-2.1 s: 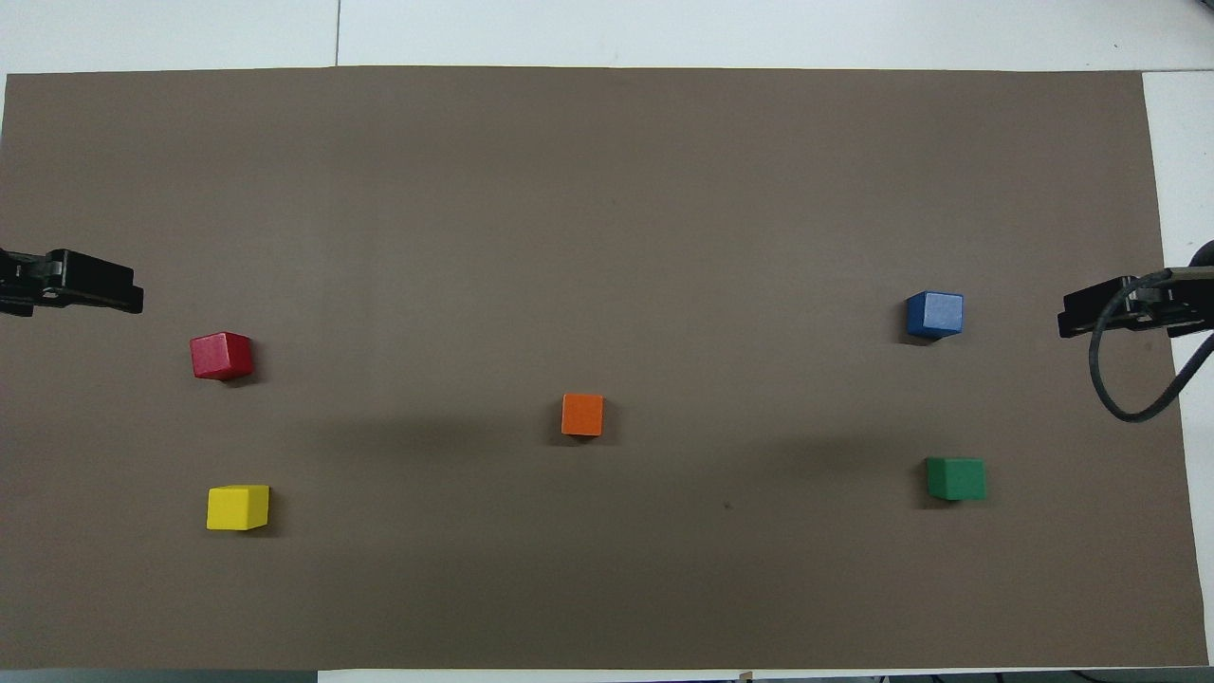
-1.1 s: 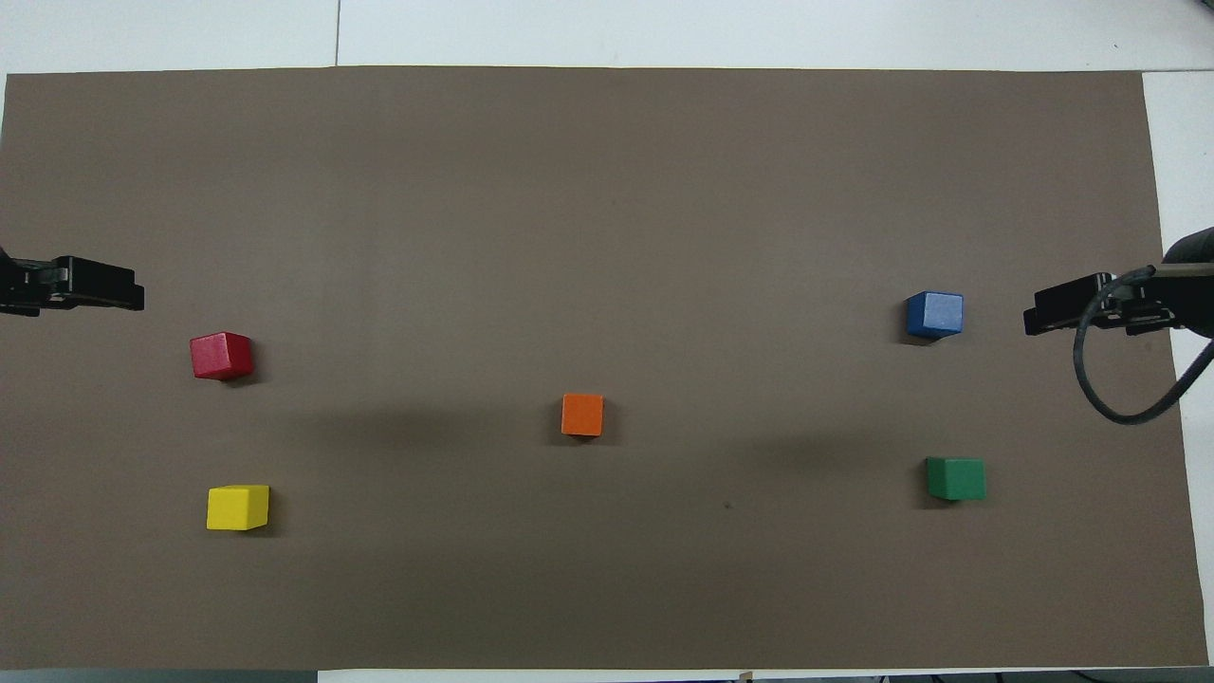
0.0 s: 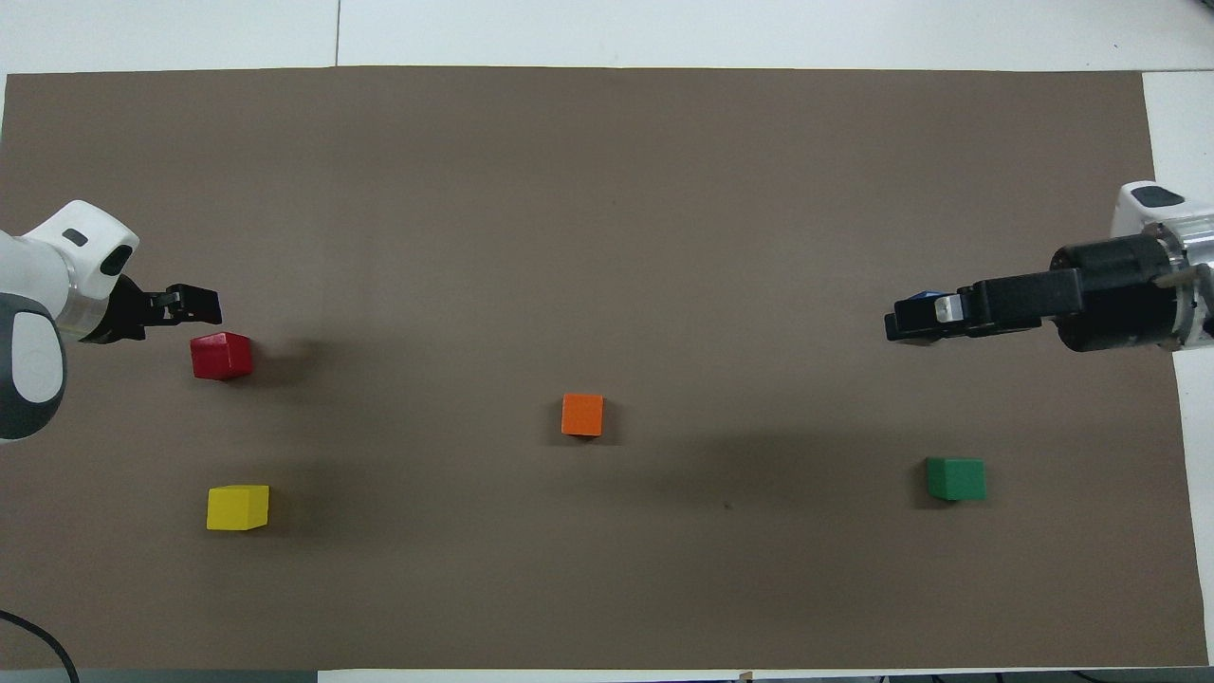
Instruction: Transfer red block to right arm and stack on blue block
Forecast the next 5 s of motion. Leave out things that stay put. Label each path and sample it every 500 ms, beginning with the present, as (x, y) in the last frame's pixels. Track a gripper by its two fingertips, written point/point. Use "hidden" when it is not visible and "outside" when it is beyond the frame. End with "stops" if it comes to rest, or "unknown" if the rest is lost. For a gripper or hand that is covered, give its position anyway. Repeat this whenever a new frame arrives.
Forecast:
red block: (222, 357) (222, 357) (222, 357) (220, 354) (247, 347) (332, 353) (440, 353) (532, 337) (567, 339) stops
robot's left gripper: (212, 312)/(139, 327) (236, 332)/(167, 347) (248, 347)/(181, 362) (246, 353)/(198, 364) (252, 335)/(215, 350) (349, 319)/(321, 361) (465, 335)/(452, 395) (540, 298)/(544, 357) (573, 307)/(591, 361) stops
robot's right gripper: (885, 328)/(893, 318) (757, 346)/(798, 328) (723, 379)/(798, 363) (668, 369)/(739, 355) (619, 349)/(684, 337) (617, 339)/(680, 327) (588, 352)/(645, 341) (585, 357)/(639, 338) (553, 359)/(605, 340) (552, 357)/(599, 340) (555, 349)/(586, 338)

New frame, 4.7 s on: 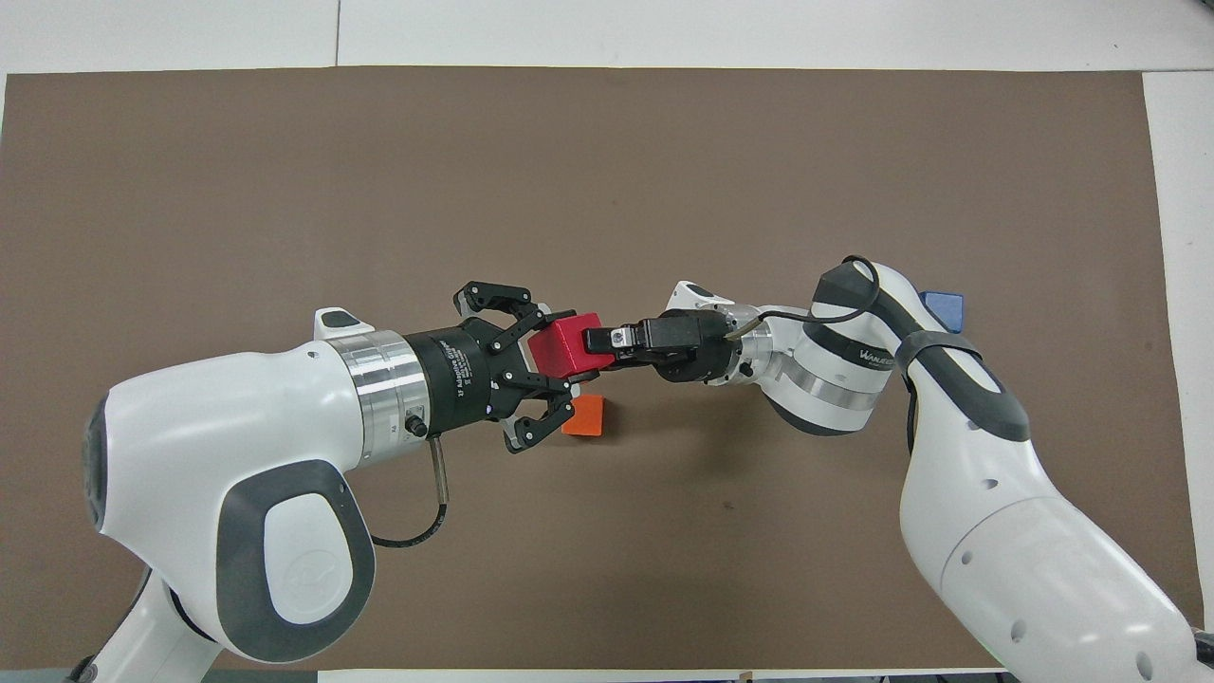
red block: (569, 347) (572, 345) (567, 341) (575, 324) (613, 305) (774, 260) (909, 233) (994, 236) (988, 237) (965, 253) (964, 275)
robot's left gripper: (571, 317)/(591, 368) (573, 315)/(594, 365) (564, 304)/(600, 393) (475, 287)/(500, 378) (358, 303)/(356, 393) (263, 361)/(194, 415) (198, 370)/(99, 391) (164, 337)/(58, 358) (178, 324)/(76, 342) (185, 325)/(84, 342) (188, 324)/(87, 341)
robot's right gripper: (552, 352)/(583, 340) (555, 349)/(587, 338) (551, 336)/(580, 326) (554, 315)/(577, 306) (568, 298)/(583, 287) (752, 261)/(752, 248) (918, 224)/(894, 215) (1030, 233)/(991, 232) (1008, 213)/(961, 213) (980, 245)/(937, 245) (981, 266)/(939, 265)

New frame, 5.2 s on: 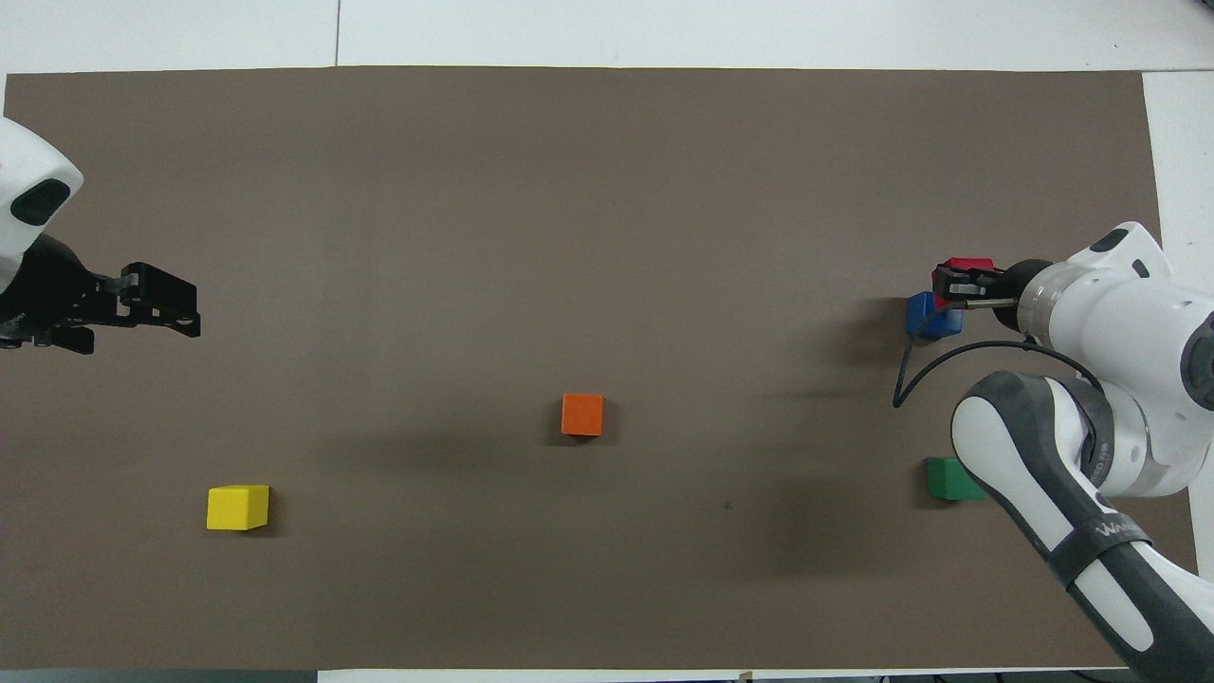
red block: (965, 283) (963, 296) (958, 302) stops
robot's left gripper: (190, 324)/(88, 340) (201, 325)/(99, 340) (202, 325)/(100, 339) (208, 324)/(108, 339) stops
robot's right gripper: (984, 273)/(942, 271) (983, 286)/(942, 284) (977, 292)/(937, 290) (975, 294)/(934, 291) (975, 294)/(934, 291) (988, 302)/(925, 298) (1005, 299)/(938, 294) (1057, 286)/(973, 282) (1123, 281)/(1026, 278) (1166, 297)/(1064, 302) (1169, 308)/(1066, 310)

